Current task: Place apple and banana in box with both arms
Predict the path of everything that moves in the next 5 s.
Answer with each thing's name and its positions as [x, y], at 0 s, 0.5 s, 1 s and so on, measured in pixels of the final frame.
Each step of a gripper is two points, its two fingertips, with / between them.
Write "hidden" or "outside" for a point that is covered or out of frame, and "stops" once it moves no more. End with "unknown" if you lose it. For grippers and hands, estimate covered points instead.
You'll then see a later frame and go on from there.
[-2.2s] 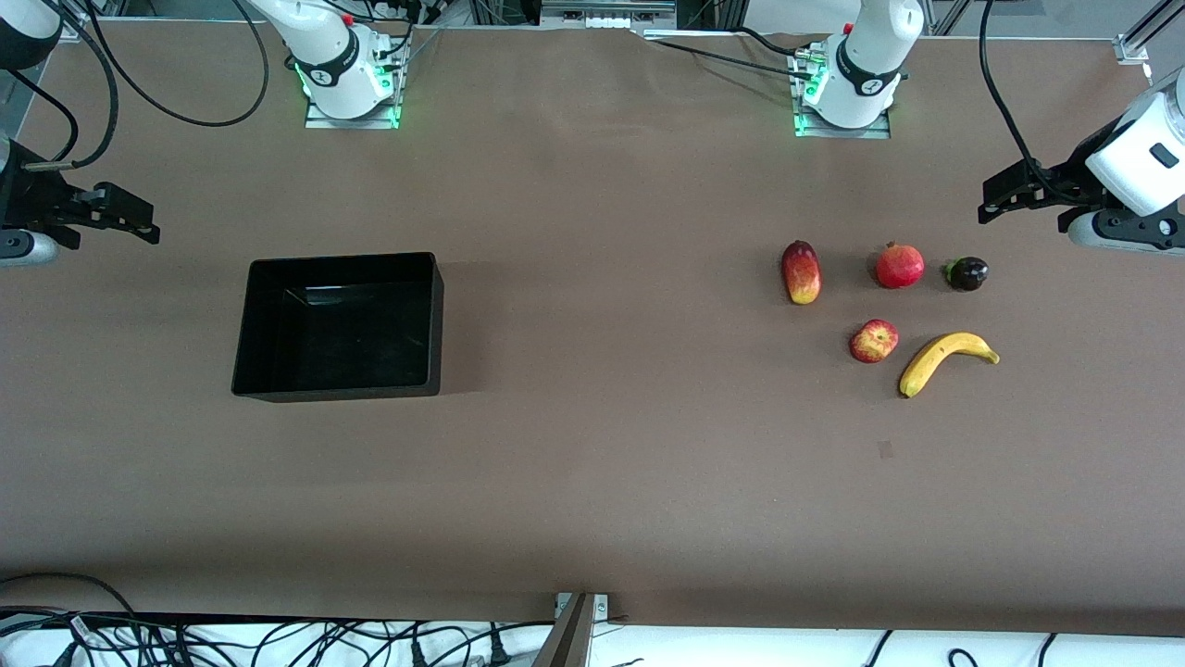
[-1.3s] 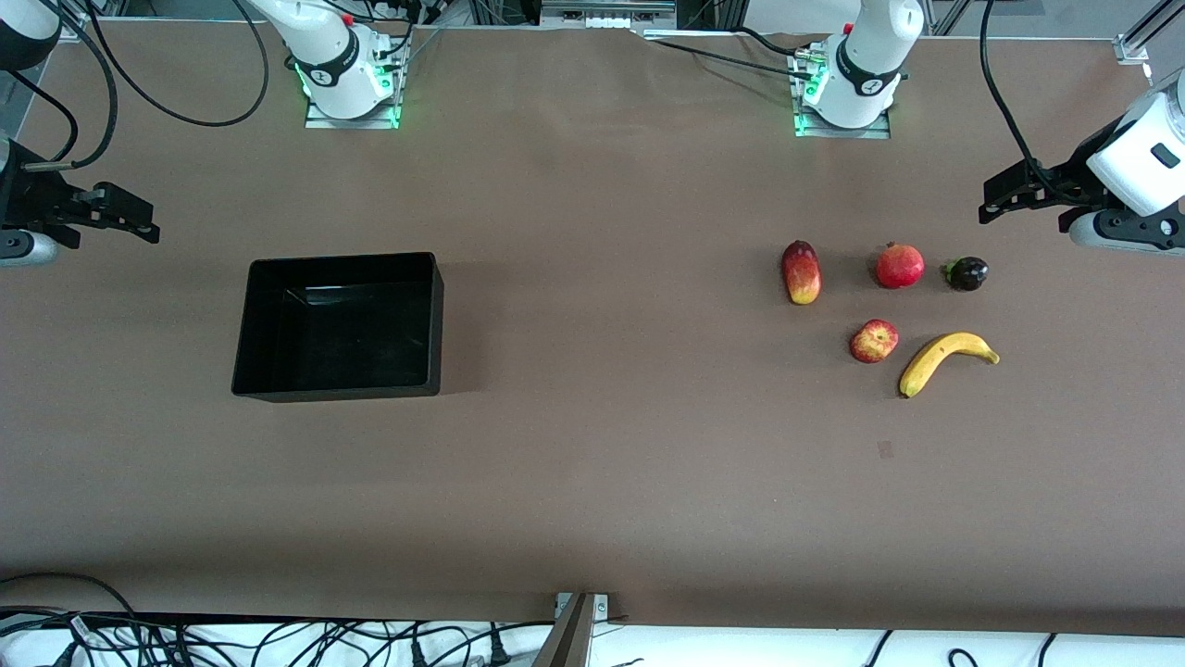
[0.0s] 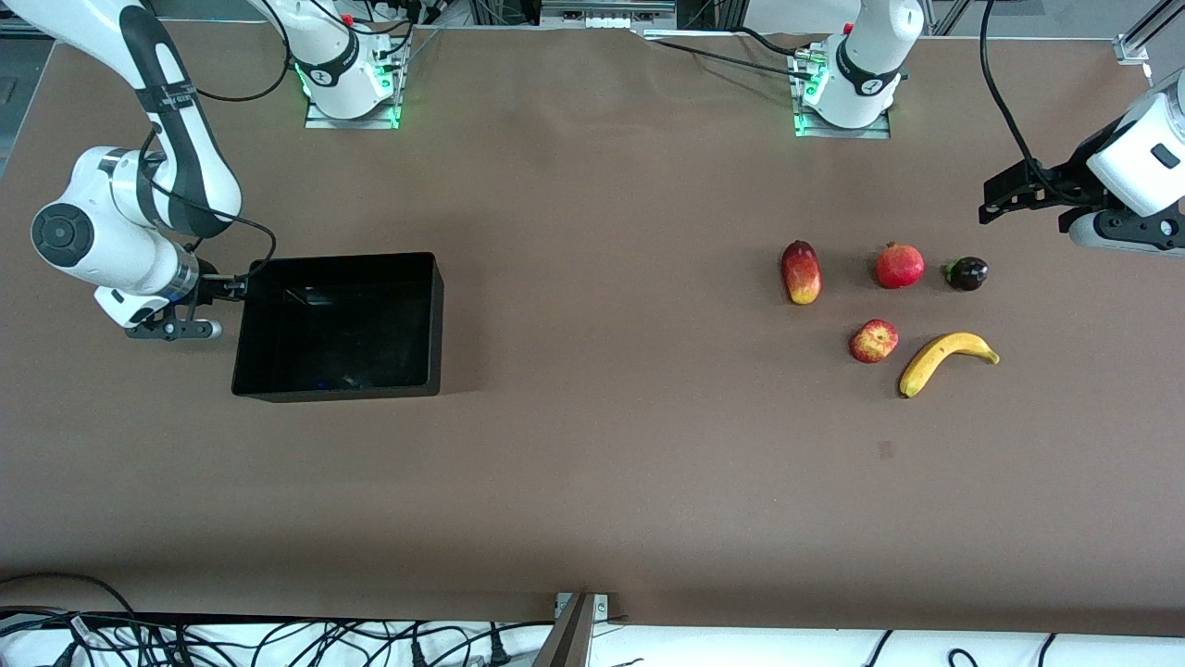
black box: [339, 326] [339, 326] [409, 315] [484, 304] [560, 292] [653, 306] [684, 316] stops
robot's left gripper: [983, 217]/[1056, 225] [984, 217]/[1057, 225] [984, 217]/[1057, 225] [984, 217]/[1057, 225] [981, 216]/[1054, 225] [981, 216]/[1053, 225] [981, 216]/[1053, 225] [974, 215]/[1046, 225] [955, 237]/[1023, 246] [929, 271]/[993, 279] [933, 274]/[998, 281]
robot's right gripper: [210, 298]/[260, 299] [248, 304]/[275, 303] [262, 305]/[263, 305] [261, 307]/[262, 306] [429, 272]/[431, 272] [566, 279]/[567, 279] [593, 285]/[594, 285] [596, 285]/[598, 285] [589, 286]/[615, 286] [446, 289]/[504, 302] [302, 265]/[364, 284]

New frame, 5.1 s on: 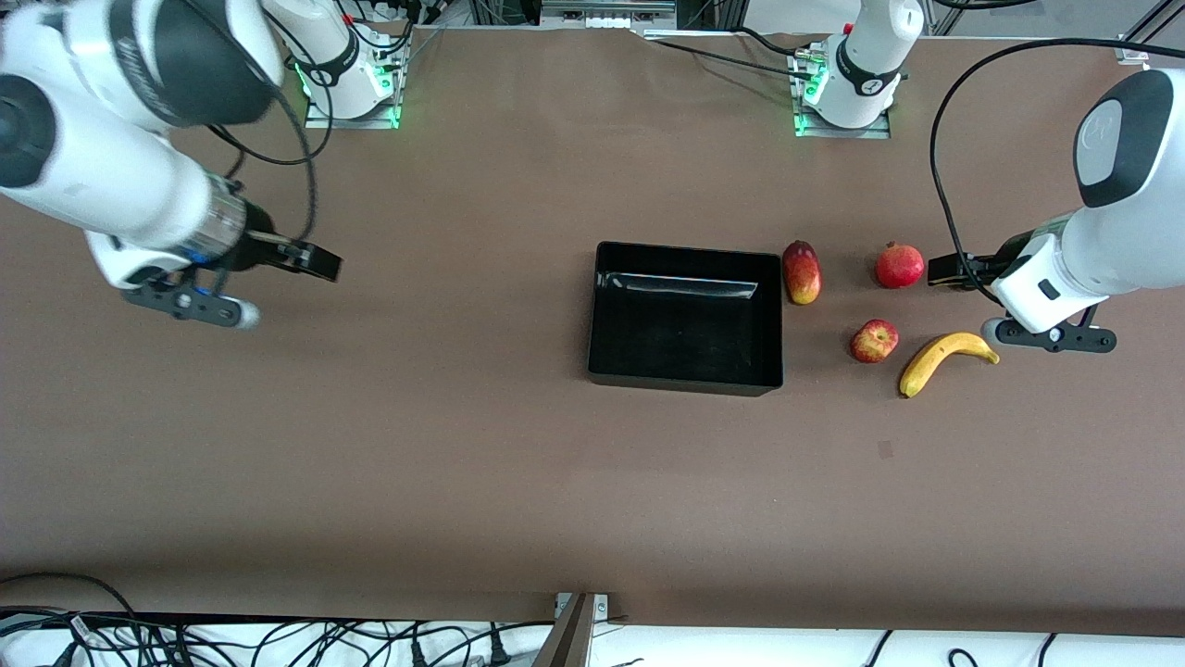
robot's left gripper: [932, 279]/[997, 285] [896, 309]/[952, 313] [865, 326]/[915, 334] [856, 334]/[904, 344] [851, 339]/[896, 348] [854, 342]/[889, 352] [759, 284]/[798, 296] [656, 284]/[692, 290] [619, 285]/[653, 290] [612, 286]/[646, 291] [611, 290]/[655, 296]
robot's right gripper: [263, 256]/[328, 272] [204, 253]/[274, 262] [149, 261]/[223, 265] [139, 259]/[216, 259] [117, 252]/[189, 251] [96, 219]/[167, 219] [78, 211]/[149, 215] [80, 218]/[150, 222] stops

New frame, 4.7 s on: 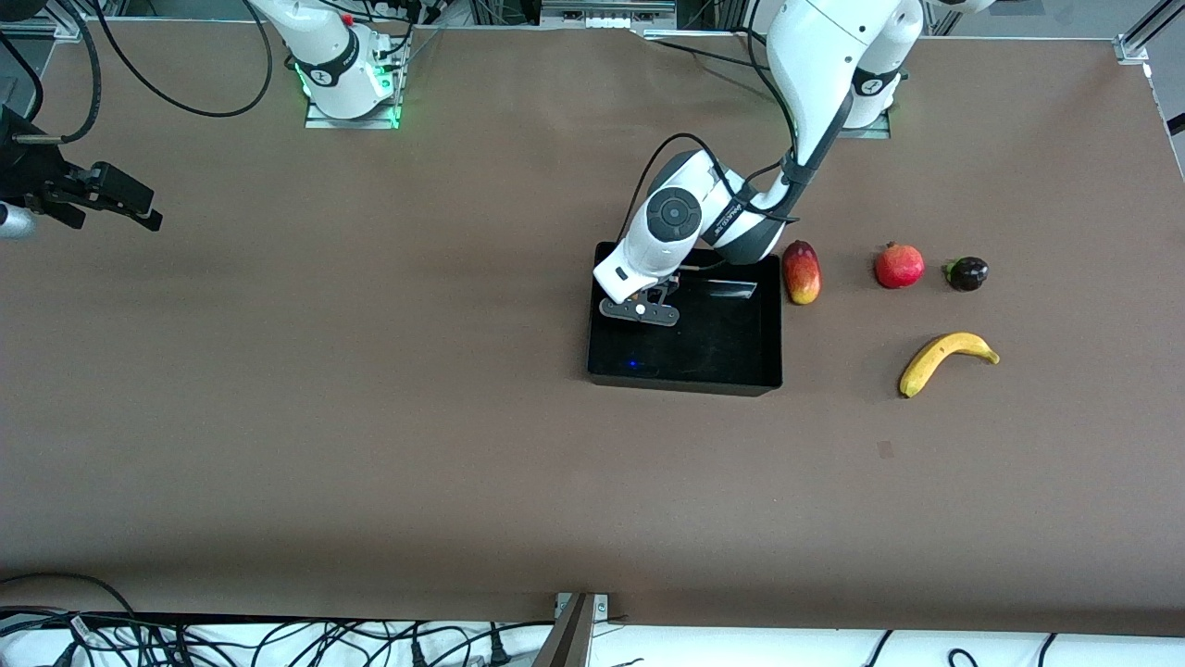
yellow banana: [944, 359] [944, 359] [944, 359] [944, 359] [944, 359] [944, 359] [943, 360] [924, 360] [841, 331] [757, 301] [722, 301]
robot's left gripper: [612, 286]/[645, 292] [612, 293]/[659, 299] [720, 306]/[774, 313] [860, 329]/[910, 350] [933, 342]/[972, 371] [915, 328]/[946, 362] [923, 333]/[942, 359] [914, 349]/[924, 365] [825, 306]/[836, 323] [723, 270]/[737, 284] [704, 284]/[717, 296]

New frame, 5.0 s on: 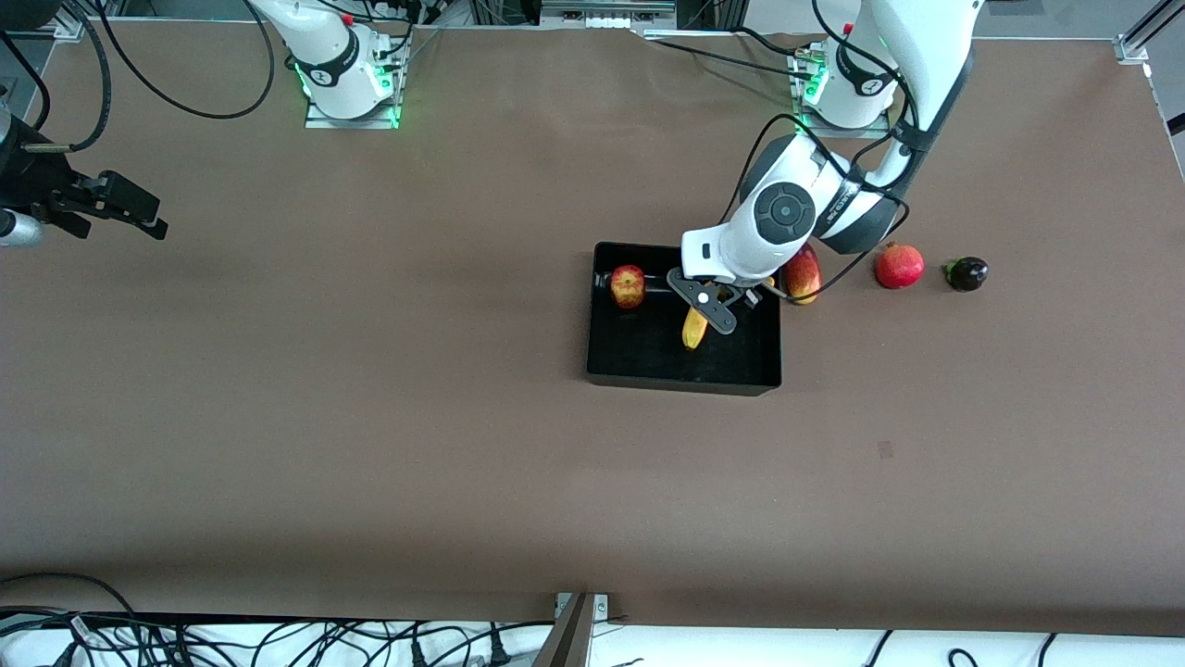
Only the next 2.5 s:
yellow banana: [722, 300] [711, 310] [705, 317] stops
robot's left gripper: [704, 283]/[717, 296] [693, 291]/[706, 303] [687, 302]/[702, 315] [719, 286]/[761, 317] [856, 249]/[920, 274] [966, 234]/[1037, 239]

